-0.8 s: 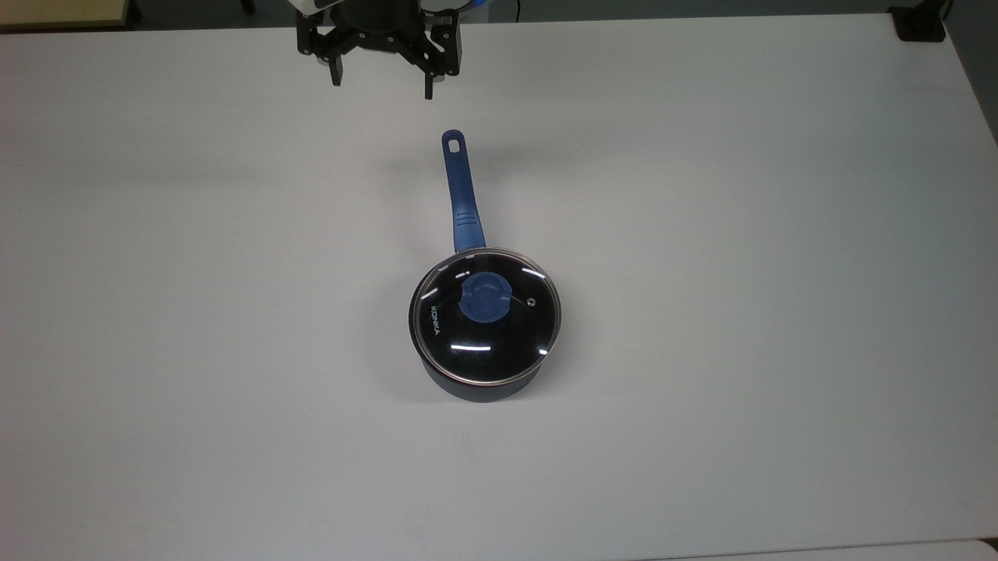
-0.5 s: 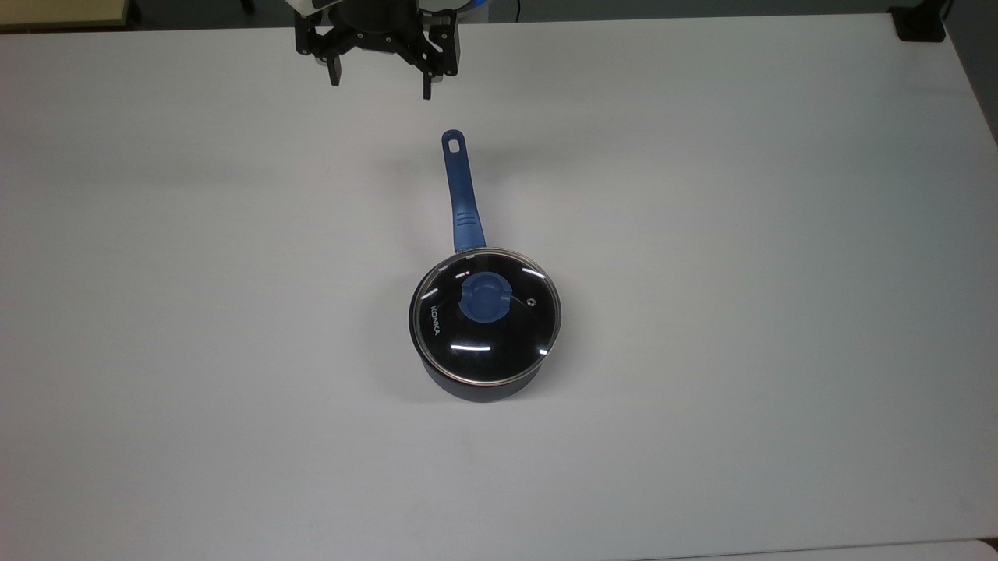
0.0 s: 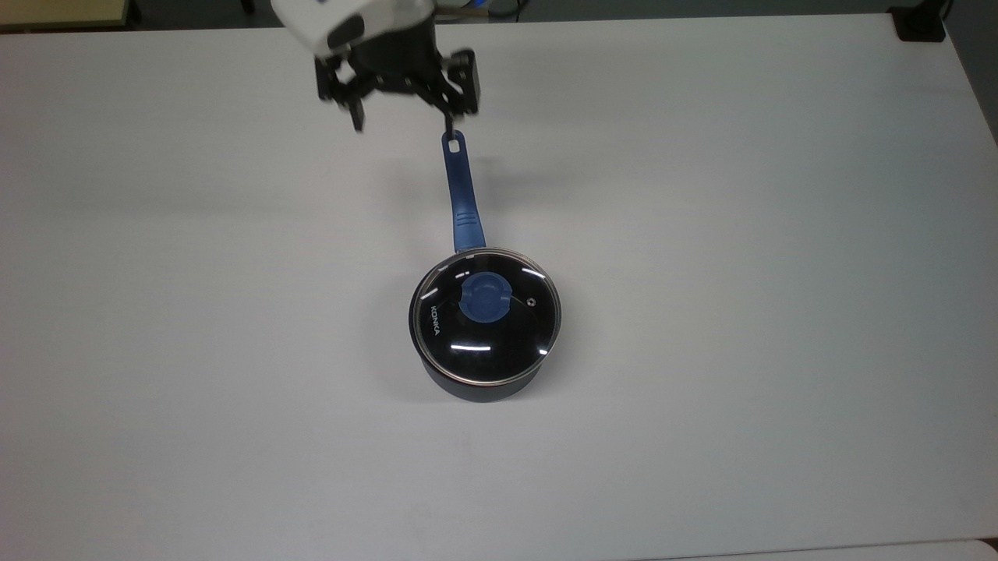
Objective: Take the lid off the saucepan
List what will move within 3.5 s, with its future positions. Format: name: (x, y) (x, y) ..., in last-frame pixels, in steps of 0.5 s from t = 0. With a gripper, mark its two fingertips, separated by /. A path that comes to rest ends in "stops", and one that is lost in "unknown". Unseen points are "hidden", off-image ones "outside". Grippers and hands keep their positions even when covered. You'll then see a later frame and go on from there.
glass lid with blue knob: (485, 315) (485, 315) (485, 315) (482, 316) (419, 312) (344, 266) (357, 243) (365, 243)
gripper: (364, 127)/(446, 134) (416, 237)/(495, 244) (459, 294)/(536, 300) (464, 305)/(513, 309) (407, 302)/(457, 308) (295, 251)/(344, 253) (343, 234)/(386, 233) (320, 218)/(389, 216)

